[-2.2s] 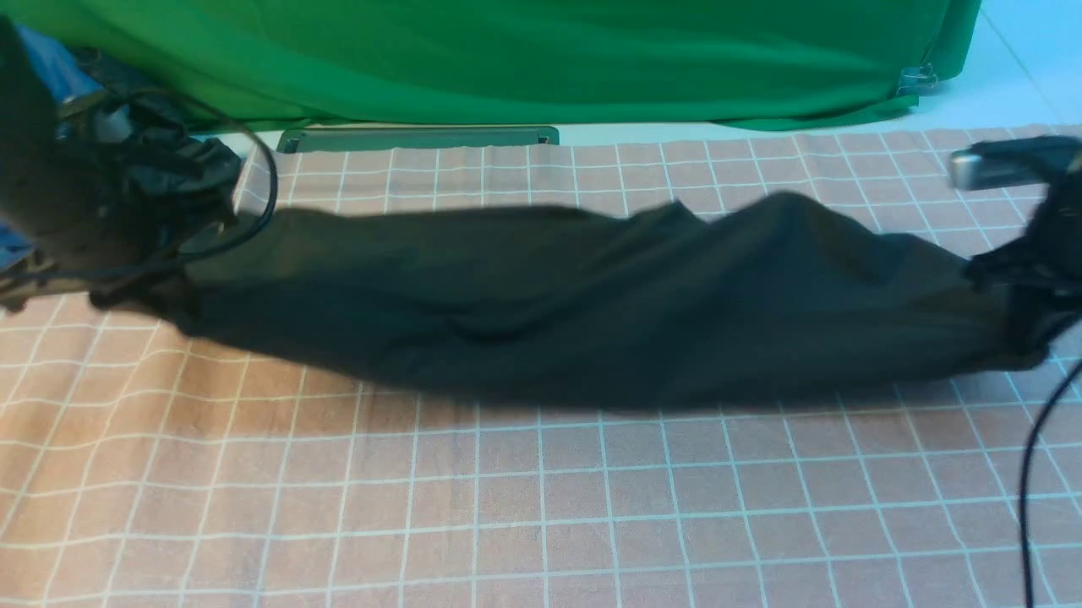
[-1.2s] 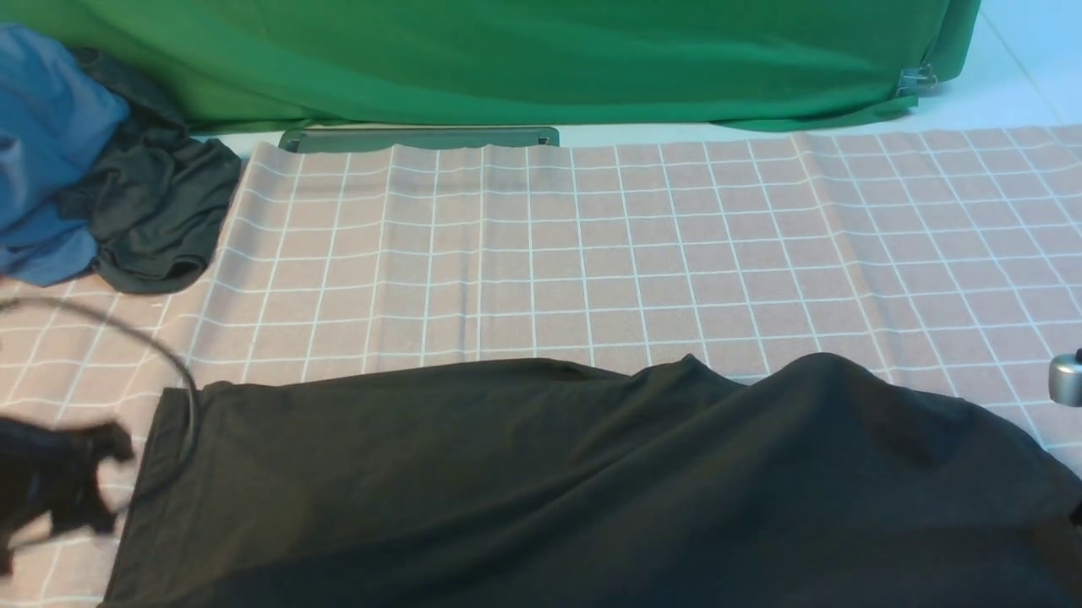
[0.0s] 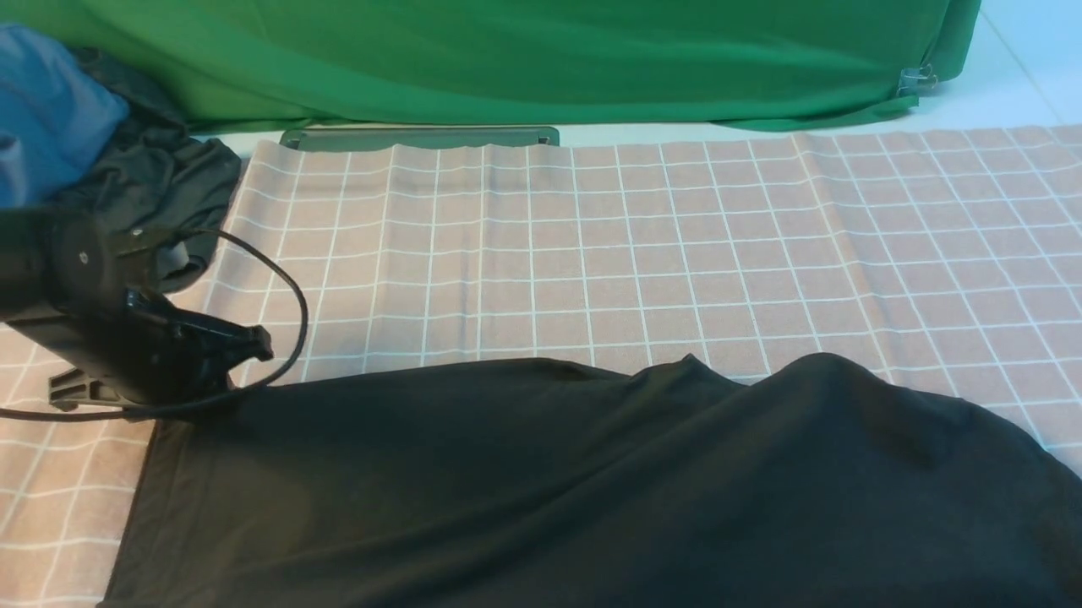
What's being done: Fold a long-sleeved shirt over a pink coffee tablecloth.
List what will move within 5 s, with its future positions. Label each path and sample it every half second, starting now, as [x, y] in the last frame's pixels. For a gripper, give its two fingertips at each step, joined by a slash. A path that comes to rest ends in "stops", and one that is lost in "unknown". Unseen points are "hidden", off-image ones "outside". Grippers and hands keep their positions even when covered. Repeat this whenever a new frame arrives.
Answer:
robot's left gripper: [200, 405]/[230, 398] [161, 342]/[165, 341] [136, 315]/[140, 314] [337, 339]/[341, 338] [426, 472]/[430, 472] [383, 506]/[387, 506] [314, 492]/[318, 492] [249, 604]/[253, 604] outside/[249, 606] [246, 532]/[251, 531] [246, 540]/[250, 539]
robot's right gripper: outside outside outside [1021, 424]/[1030, 424] [809, 379]/[813, 379] [822, 341]/[829, 340] [975, 406]/[984, 402] outside [1073, 519]/outside [1036, 487]/outside [1035, 514]/[1052, 515]

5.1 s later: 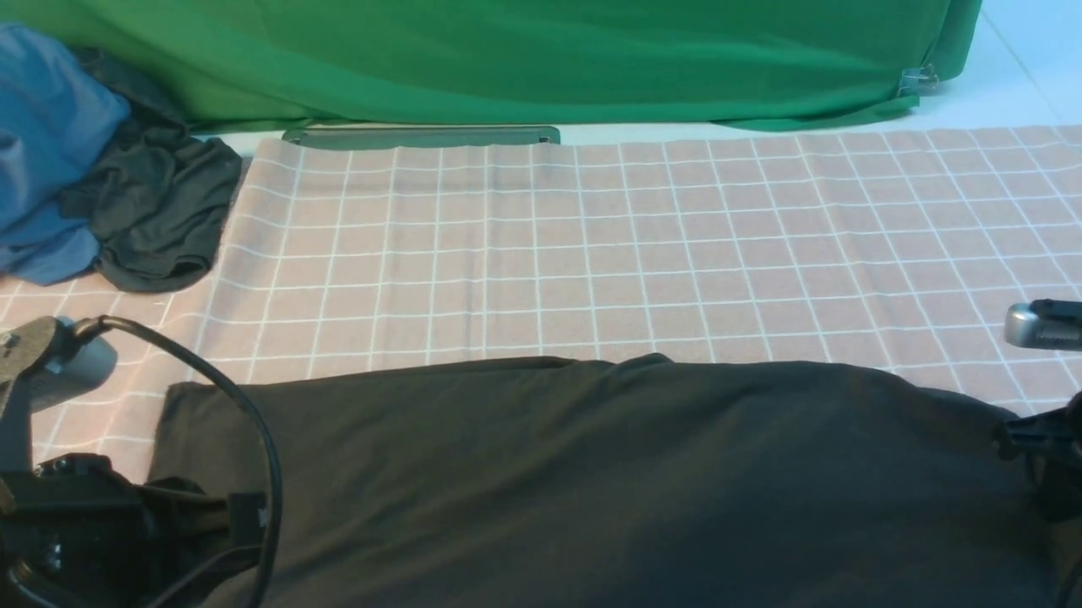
dark long-sleeved shirt: [595, 497] [639, 471] [507, 463] [450, 476] [409, 488] [396, 493] [396, 493] [396, 493] [396, 493] [398, 494] [495, 447]
robot's left gripper: [246, 540]/[250, 539] [252, 537]/[257, 536] [183, 433]/[188, 431] outside outside outside outside outside outside outside outside
robot's right gripper: [1049, 509]/[1067, 510] [1059, 322]/[1079, 323] [681, 242]/[699, 240] [352, 365]/[373, 360] [171, 461]/[193, 455] [213, 446]/[248, 426] outside [468, 327]/[474, 322] [579, 359]/[643, 339] [559, 379]/[580, 373] [663, 290]/[671, 288]

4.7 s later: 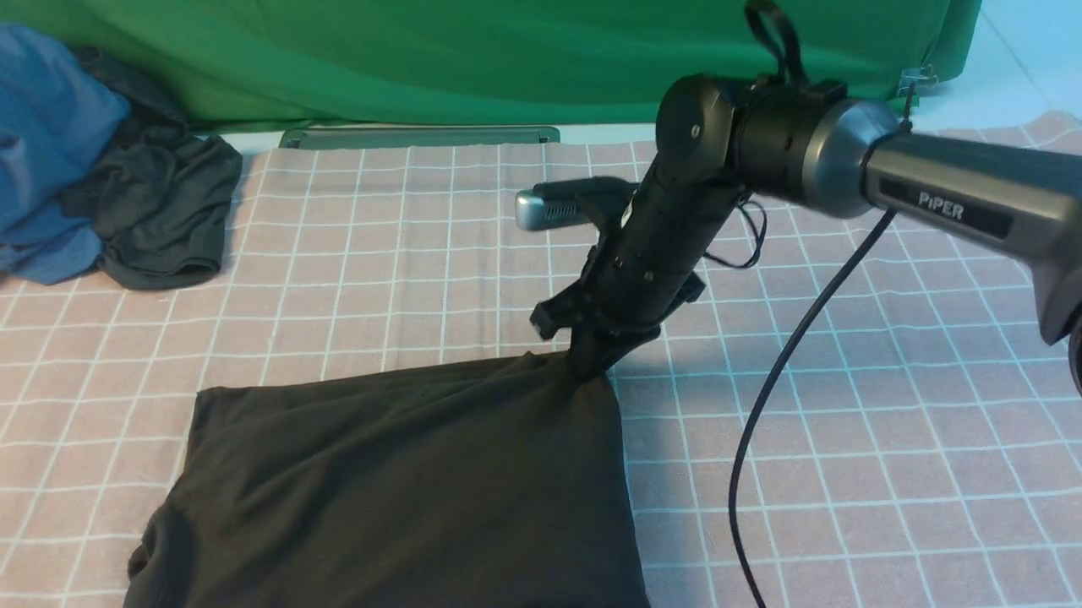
dark long-sleeved shirt: [399, 495] [558, 415] [590, 400] stops
robot's left gripper: outside outside outside outside outside outside outside outside [44, 511]/[48, 510] [50, 520]/[55, 519] [50, 520]/[55, 519]
robot's right gripper: [572, 367]/[581, 365] [722, 261]/[731, 259] [757, 227]/[779, 222] outside outside outside outside outside outside outside outside

